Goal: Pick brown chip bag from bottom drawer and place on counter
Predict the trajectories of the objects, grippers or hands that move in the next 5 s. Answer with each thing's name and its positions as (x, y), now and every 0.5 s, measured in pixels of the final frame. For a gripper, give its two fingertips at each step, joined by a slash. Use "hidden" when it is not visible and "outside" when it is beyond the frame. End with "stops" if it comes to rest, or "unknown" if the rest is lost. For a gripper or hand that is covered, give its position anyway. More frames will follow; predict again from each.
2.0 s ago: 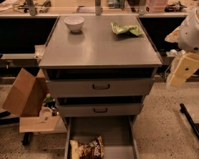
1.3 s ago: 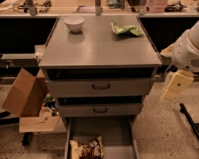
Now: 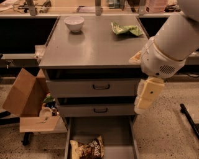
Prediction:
robot gripper: (129, 61)/(139, 113) (128, 62)/(137, 113) (124, 74)/(133, 120) (118, 88)/(126, 130) (110, 99)/(116, 139) (105, 106)/(110, 145) (104, 104)/(109, 143) (103, 112)/(110, 148) (102, 118)/(108, 151) (98, 124)/(101, 156) (95, 127)/(98, 158)

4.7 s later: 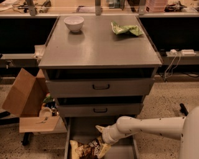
brown chip bag: (87, 150) (87, 150) (87, 150) (87, 150) (87, 150) (87, 150) (87, 149) (87, 147) (88, 143) (91, 140) (93, 137)
robot gripper: (96, 126)/(99, 157) (95, 127)/(98, 158) (91, 128)/(94, 157) (88, 130)/(91, 158) (87, 132)/(90, 158) (87, 134)/(88, 157) (86, 138)/(87, 152) (86, 140)/(86, 148) (87, 140)/(88, 145) (90, 136)/(91, 142) (94, 132)/(95, 140)

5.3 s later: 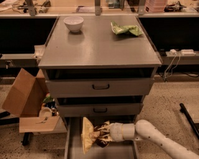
brown chip bag: (95, 135) (97, 129) (99, 127) (102, 113) (106, 100) (110, 86) (114, 73) (115, 61) (115, 50) (114, 42) (111, 39)
robot gripper: (96, 130)/(97, 138) (99, 124)/(100, 132) (100, 121)/(102, 130) (104, 107)/(106, 116) (108, 92)/(111, 101) (112, 78)/(118, 87) (117, 63)/(124, 73) (116, 53)/(125, 61) (116, 42)/(125, 49) (115, 34)/(124, 40) (110, 31)/(120, 37)

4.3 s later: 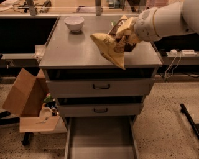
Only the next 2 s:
brown chip bag: (115, 43) (112, 40) (109, 37) (107, 36) (106, 36)
robot gripper: (116, 35)/(126, 41) (112, 32)/(121, 38) (107, 29)/(117, 35) (103, 26)/(113, 34) (97, 22)/(113, 38)

